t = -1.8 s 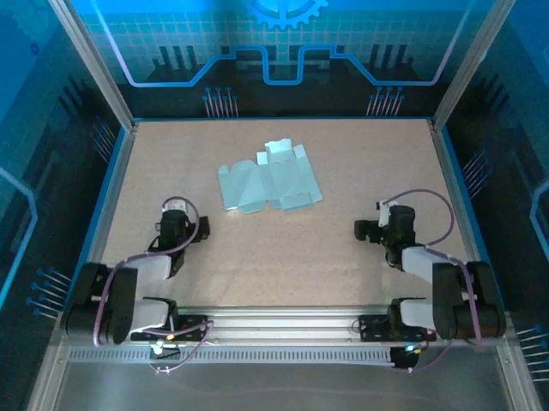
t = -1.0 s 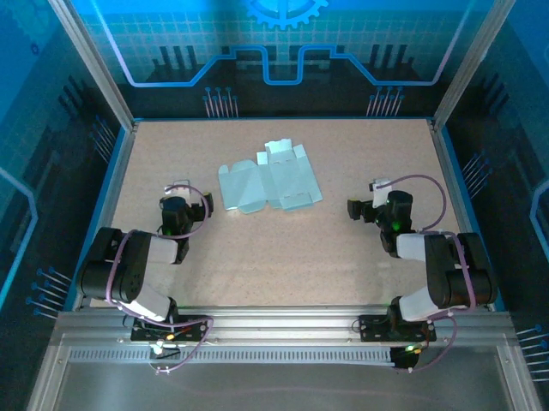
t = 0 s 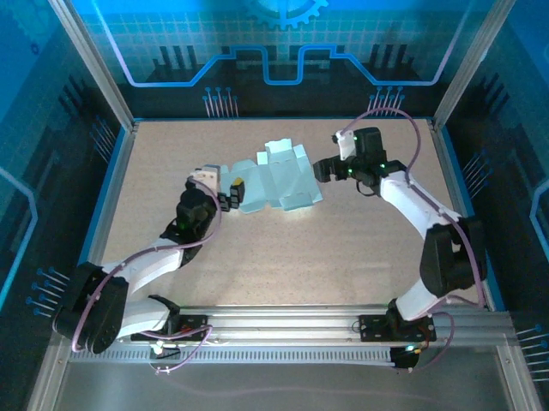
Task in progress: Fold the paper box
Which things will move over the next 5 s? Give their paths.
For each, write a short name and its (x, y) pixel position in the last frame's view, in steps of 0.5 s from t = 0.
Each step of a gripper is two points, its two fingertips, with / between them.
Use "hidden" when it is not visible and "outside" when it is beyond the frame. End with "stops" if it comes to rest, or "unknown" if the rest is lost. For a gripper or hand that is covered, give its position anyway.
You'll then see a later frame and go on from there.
light blue paper box: (271, 178) (271, 178) (271, 178) (270, 179) (269, 180) (268, 185) (268, 190) (267, 202) (268, 205) stops
robot's left gripper: (206, 175)/(237, 179) (230, 187)/(259, 194) (234, 190)/(262, 196) (239, 188)/(266, 188) (246, 189)/(265, 180) (263, 182)/(273, 177) (261, 197)/(271, 192) (259, 212)/(269, 208) stops
robot's right gripper: (318, 168)/(344, 160) (303, 172)/(320, 169) (299, 175)/(314, 174) (297, 179)/(312, 177) (297, 184)/(318, 181) (298, 181)/(319, 178) (300, 183)/(321, 182) (302, 190)/(322, 190) (299, 188)/(314, 190) (302, 199)/(313, 200) (304, 201)/(308, 201)

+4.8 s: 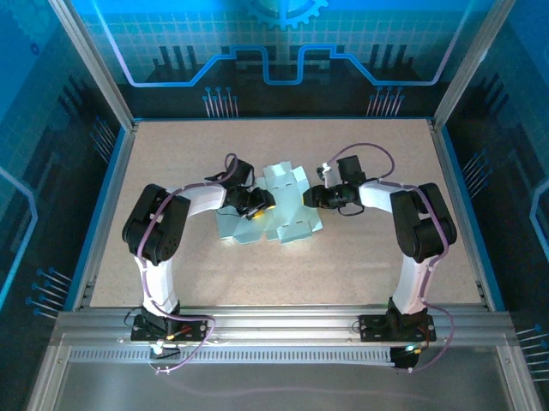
light blue paper box: (269, 205) (272, 210) (274, 214) stops
robot's left gripper: (263, 213)/(273, 207) (263, 214)/(274, 207) (256, 209)/(278, 195) (269, 172)/(289, 160) (281, 163)/(298, 154) (285, 171)/(299, 165) (288, 181)/(298, 176) (291, 182)/(299, 177) (268, 177)/(286, 168) (249, 187)/(271, 179) (257, 193)/(272, 187)

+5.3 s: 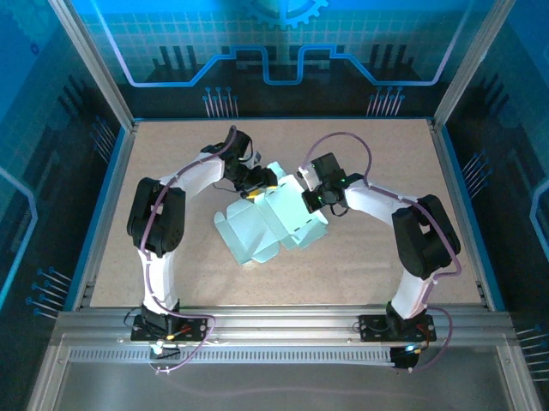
light blue paper box: (271, 217) (270, 216) (268, 220) (266, 224) (263, 225) (262, 227) (262, 229) (262, 231) (262, 231) (265, 235) (267, 228)
robot's left gripper: (260, 194)/(275, 188) (247, 182)/(271, 173) (240, 188)/(263, 177) (240, 188)/(263, 177) (240, 189)/(263, 177) (240, 189)/(263, 177) (243, 215)/(264, 205) (259, 236)/(275, 227) (259, 236)/(275, 227) (251, 229)/(274, 216) (218, 202)/(239, 186)
robot's right gripper: (307, 199)/(307, 199) (306, 198)/(307, 198) (299, 204)/(302, 203) (299, 205)/(304, 203) (299, 213)/(305, 211) (299, 218)/(304, 216) (299, 217)/(299, 217) (299, 217)/(301, 216) (300, 217)/(300, 216) (299, 218)/(300, 218) (295, 209)/(295, 208)

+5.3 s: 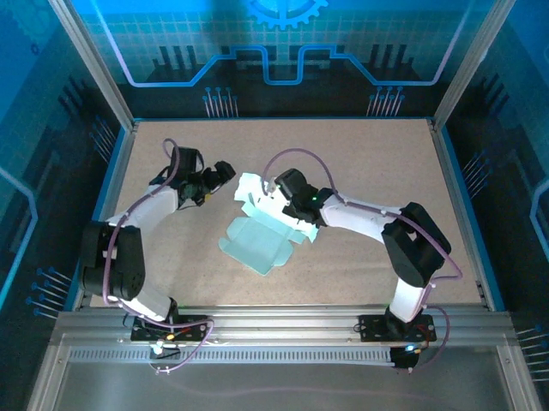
robot's left gripper: (211, 192)/(231, 175) (216, 190)/(234, 174) (223, 182)/(238, 168) (234, 185)/(246, 176) (240, 194)/(251, 187) (242, 198)/(253, 193) (242, 201)/(254, 197) (241, 201)/(253, 197) (240, 201)/(252, 199) (239, 199)/(251, 197) (245, 195)/(256, 195)
robot's right gripper: (296, 196)/(296, 195) (292, 187)/(292, 186) (290, 184)/(290, 184) (292, 187)/(292, 186) (292, 187)/(292, 186) (291, 187)/(291, 186) (289, 184)/(289, 183) (287, 185)/(288, 184) (284, 185)/(284, 185) stops

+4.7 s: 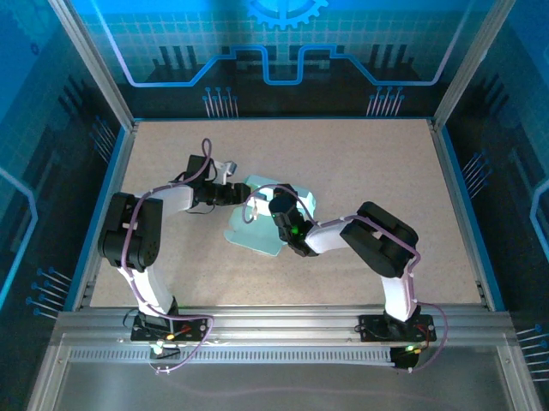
light blue paper box: (269, 215) (269, 214) (270, 213) (271, 212) (273, 215) (276, 219) (276, 223) stops
robot's left gripper: (240, 197)/(252, 195) (246, 194)/(256, 195) (250, 193)/(252, 193) (250, 192)/(250, 192) (254, 195)/(254, 196) (259, 197)/(259, 197) (260, 200)/(261, 201) (259, 199)/(262, 200) (259, 200)/(264, 202) (261, 202)/(262, 202) (262, 203)/(263, 203)
robot's right gripper: (282, 185)/(282, 184) (282, 187)/(282, 186) (283, 187)/(283, 186) (278, 205)/(284, 185) (284, 191)/(305, 173) (274, 182)/(288, 178) (265, 193)/(276, 191) (267, 195)/(276, 194) (267, 195)/(275, 194) (268, 194)/(277, 194) (283, 184)/(292, 186)

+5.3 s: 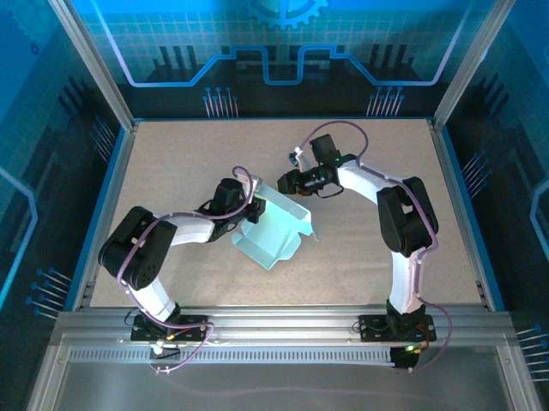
light blue paper box: (273, 224) (276, 223) (279, 210) (281, 193) (281, 181) (280, 180) (280, 180) stops
robot's left gripper: (263, 201)/(264, 202) (263, 202)/(264, 203) (262, 199)/(263, 199) (263, 183)/(263, 183) stops
robot's right gripper: (276, 191)/(285, 193) (276, 189)/(285, 190) (302, 177)/(314, 179) (330, 184)/(340, 189) (307, 174)/(314, 177) (302, 165)/(308, 169) (307, 167)/(312, 171) (304, 164)/(308, 169) (299, 164)/(303, 168) (299, 165)/(305, 170) (312, 161)/(317, 168)

